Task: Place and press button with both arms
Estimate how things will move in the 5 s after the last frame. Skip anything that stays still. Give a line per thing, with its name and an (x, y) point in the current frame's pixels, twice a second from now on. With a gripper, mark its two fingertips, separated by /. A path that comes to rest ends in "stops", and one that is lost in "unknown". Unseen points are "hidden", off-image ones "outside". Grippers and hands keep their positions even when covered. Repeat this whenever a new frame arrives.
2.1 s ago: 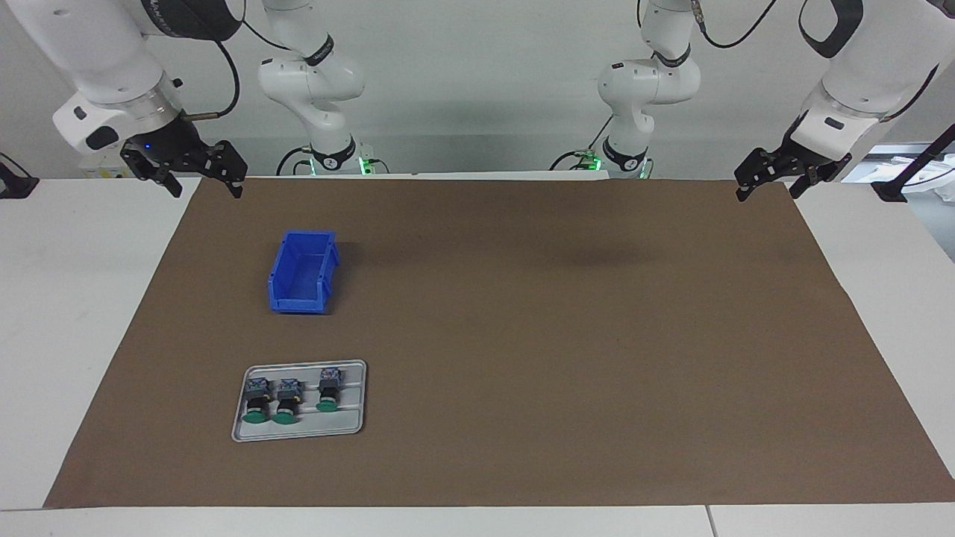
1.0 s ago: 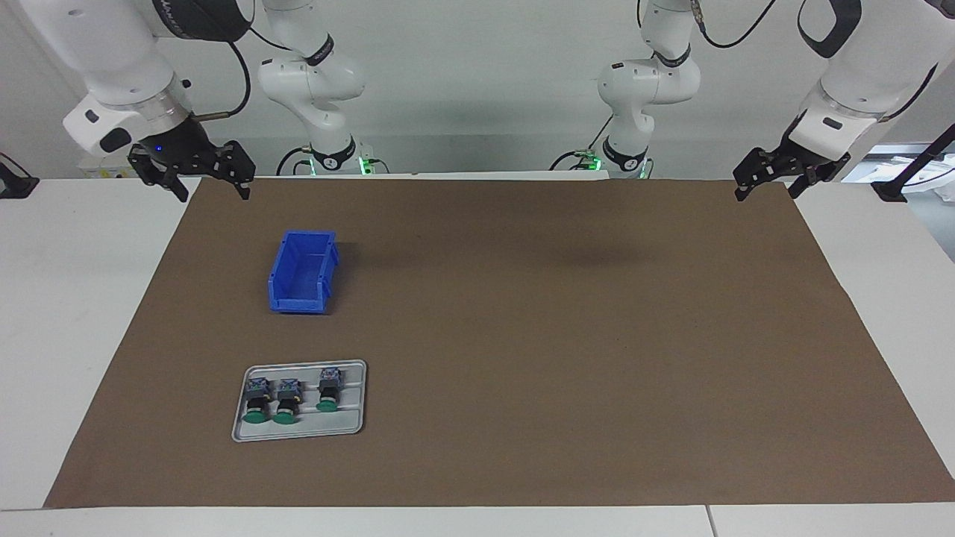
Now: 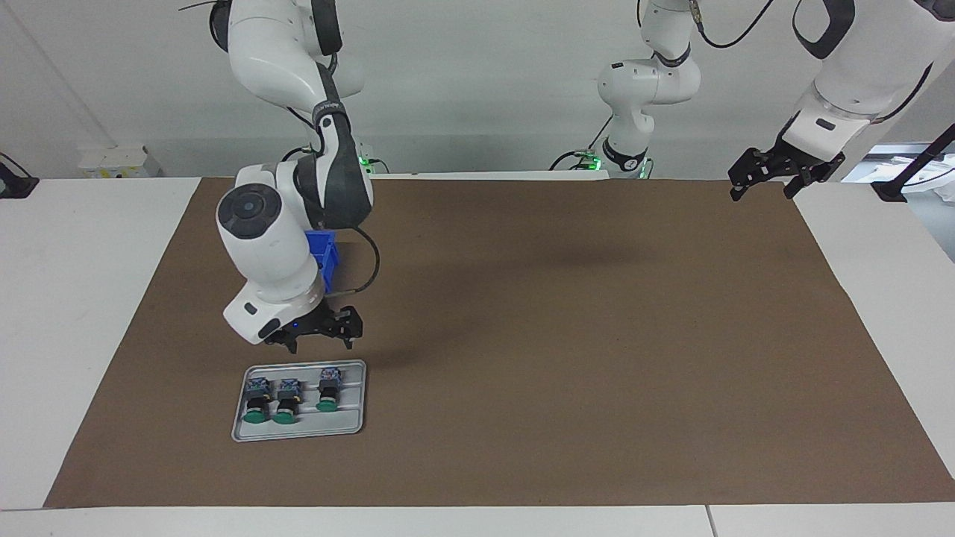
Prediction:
green-capped push button: (330, 389) (330, 389) (330, 389) (329, 389) (329, 386) (348, 363) (413, 331) (478, 299) (500, 296) (518, 305) (526, 309)
robot's right gripper: (296, 350)/(347, 346) (309, 378)/(355, 374) (308, 384)/(351, 381) (312, 388)/(349, 386) (317, 388)/(337, 387) (333, 355)/(354, 355) (415, 305)/(434, 311) (479, 282)/(494, 293) (503, 289)/(509, 305) (523, 301)/(526, 317) (531, 303)/(533, 319)

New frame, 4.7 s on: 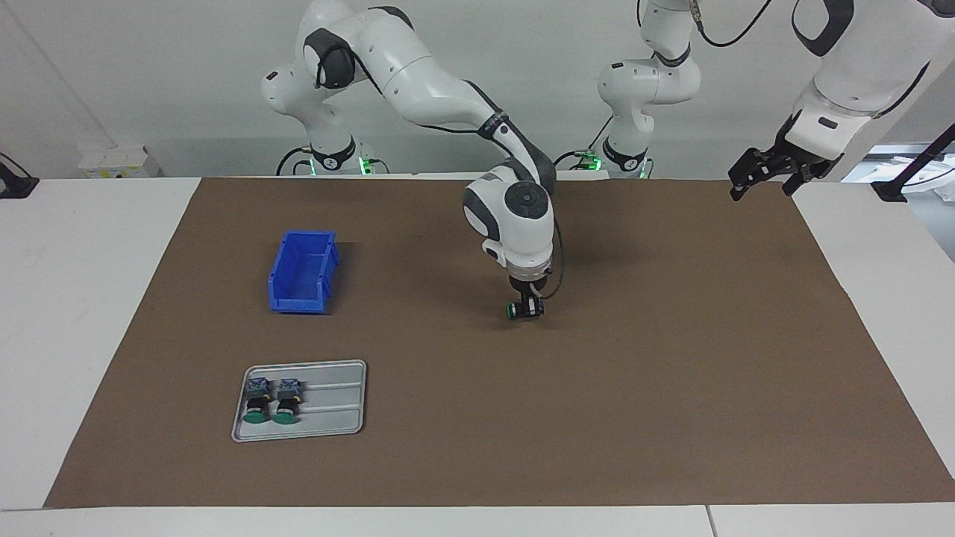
robot's left gripper: (738, 196)/(786, 190) (738, 196)/(787, 190) (738, 196)/(787, 190) (734, 196)/(783, 191) (719, 203)/(765, 193) (677, 224)/(709, 199) (631, 256)/(647, 220) (590, 286)/(594, 247) (550, 306)/(549, 268) (530, 320)/(525, 284) (524, 323)/(519, 287)
robot's right gripper: (527, 303)/(529, 318) (531, 299)/(534, 321) (511, 281)/(522, 316) (407, 271)/(424, 308) (300, 228)/(329, 258) (215, 192)/(260, 209) (186, 195)/(238, 200) (195, 192)/(247, 196) stops

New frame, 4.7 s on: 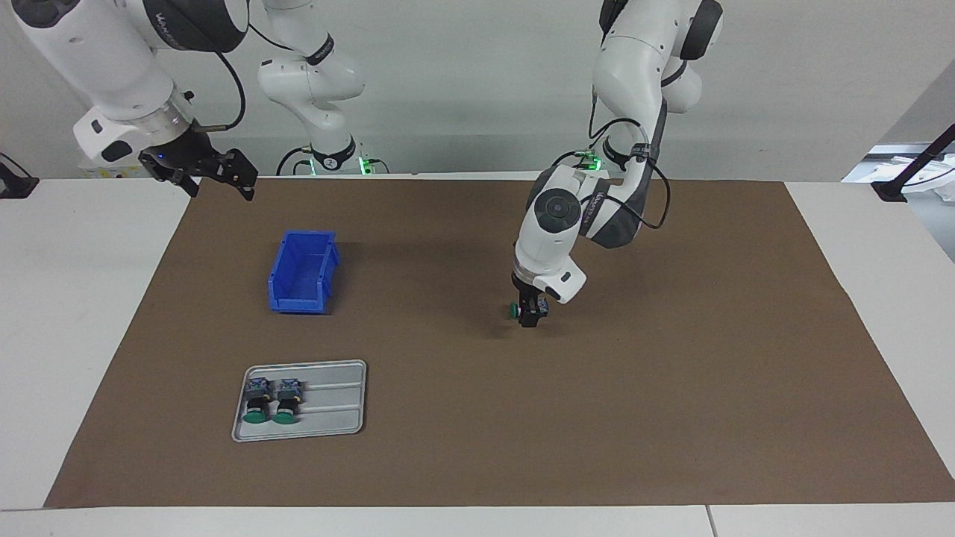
robot's left gripper: (524, 322)/(520, 285) (524, 323)/(519, 290) (524, 324)/(519, 295) (522, 321)/(519, 302) (521, 319)/(519, 306) (520, 321)/(518, 308) (535, 313)/(534, 300) (524, 309)/(523, 295) (515, 312)/(514, 298) (523, 307)/(522, 294) (539, 305)/(538, 293)

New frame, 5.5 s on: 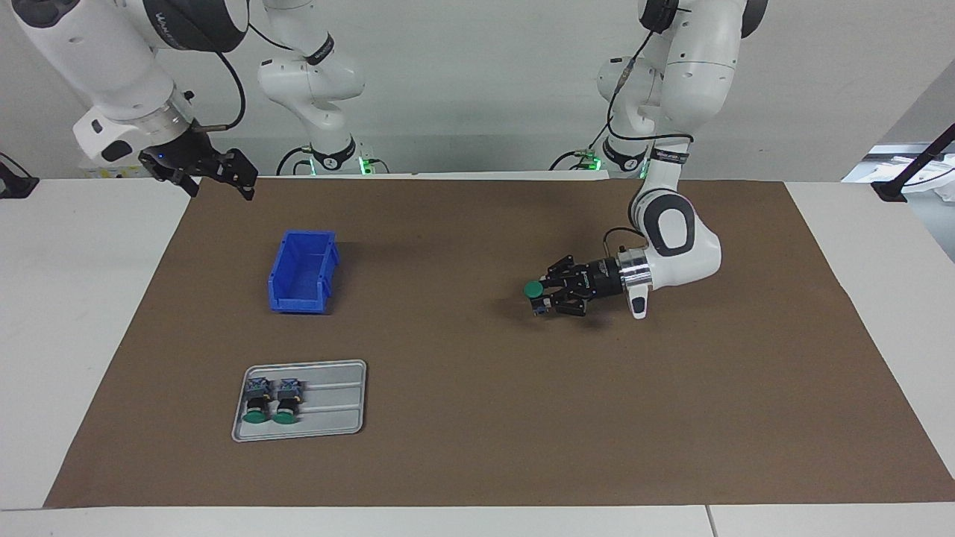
robot's left gripper: (533, 303)/(531, 291) (532, 302)/(530, 290) (530, 302)/(527, 290) (521, 301)/(519, 289) (522, 302)/(519, 291) (522, 304)/(518, 290) (526, 309)/(521, 290) (534, 319)/(523, 287) (533, 316)/(522, 283) (543, 303)/(538, 270) (571, 303)/(570, 272)

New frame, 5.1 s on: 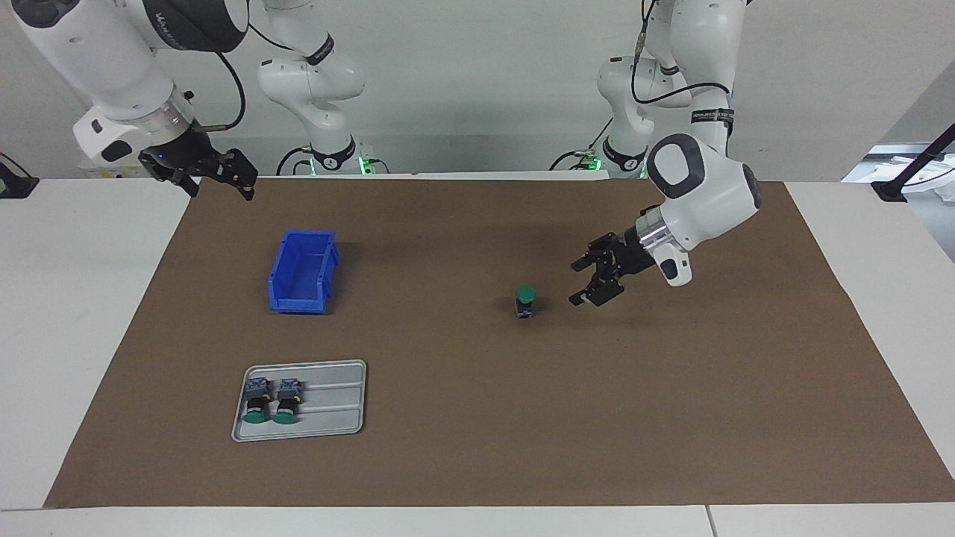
robot's left gripper: (573, 302)/(574, 271) (582, 292)/(593, 264) (603, 290)/(625, 266) (593, 282)/(624, 268) (568, 274)/(579, 271) (535, 285)/(538, 284) (535, 296)/(535, 296) stops

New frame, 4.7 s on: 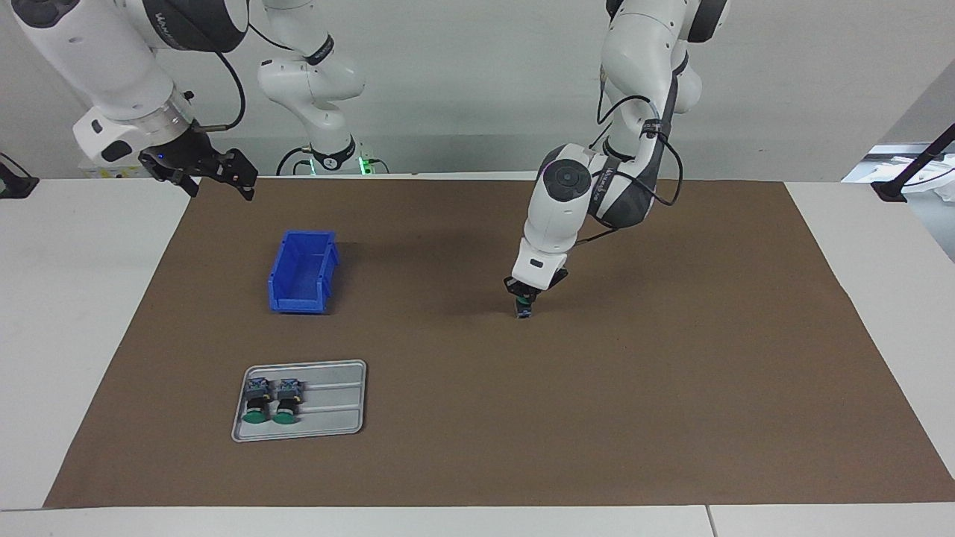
robot's left gripper: (529, 300)/(530, 300) (535, 301)/(538, 300) (565, 302)/(591, 292) (643, 285)/(684, 275) (700, 248)/(743, 239) (728, 216)/(773, 211) (737, 216)/(785, 209) (746, 215)/(793, 207) (767, 212)/(813, 204) stops
robot's right gripper: (197, 192)/(248, 196) (197, 192)/(248, 196) (197, 192)/(248, 196) (197, 192)/(248, 196) (196, 193)/(248, 197) (219, 204)/(273, 201) (362, 228)/(413, 227) (492, 273)/(539, 275) (511, 302)/(553, 303) (506, 306)/(545, 303) (504, 304)/(541, 299)

